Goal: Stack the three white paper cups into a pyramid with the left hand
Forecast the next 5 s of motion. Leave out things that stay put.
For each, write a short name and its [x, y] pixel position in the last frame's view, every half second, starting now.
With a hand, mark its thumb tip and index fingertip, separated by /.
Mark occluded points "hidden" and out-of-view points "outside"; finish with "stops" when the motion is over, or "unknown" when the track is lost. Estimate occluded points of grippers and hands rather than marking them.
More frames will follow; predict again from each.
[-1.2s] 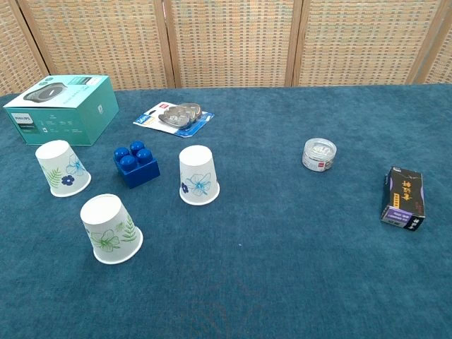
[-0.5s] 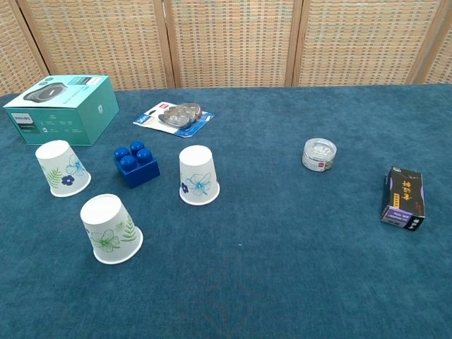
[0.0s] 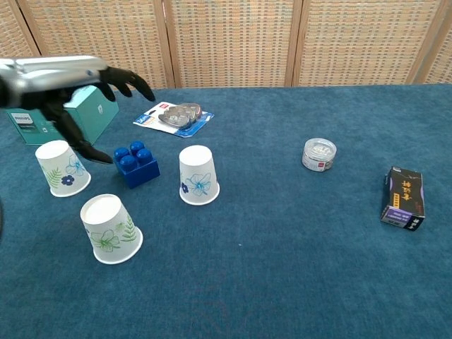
white paper cup with blue flowers: [198, 176] [198, 176] [199, 176] [202, 172] [191, 199] [166, 223] [160, 231] [160, 234] stops
left robot hand: [112, 161]/[153, 99] [176, 177]/[202, 132] [184, 180]/[200, 145] [191, 175]/[202, 141] [173, 202]/[193, 163] [148, 227]/[168, 187] [141, 235]/[175, 178] [138, 240]/[191, 160] [119, 163]/[164, 80] [54, 141]/[78, 86] [51, 165]/[71, 124]

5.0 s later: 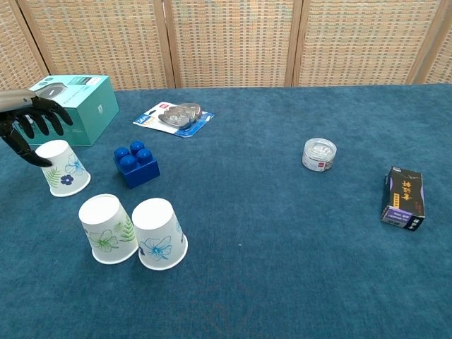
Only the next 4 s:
white paper cup with fern and blue flowers: [63, 169] [62, 168] [68, 144] [88, 145] [112, 172] [110, 182] [116, 186] stops
left robot hand: [51, 165]/[71, 124] [58, 169]/[69, 139] [65, 146]/[73, 117] [80, 149]/[94, 115] [100, 178]/[124, 140] [97, 190]/[124, 151] [99, 196]/[129, 155] [60, 154]/[114, 51] outside

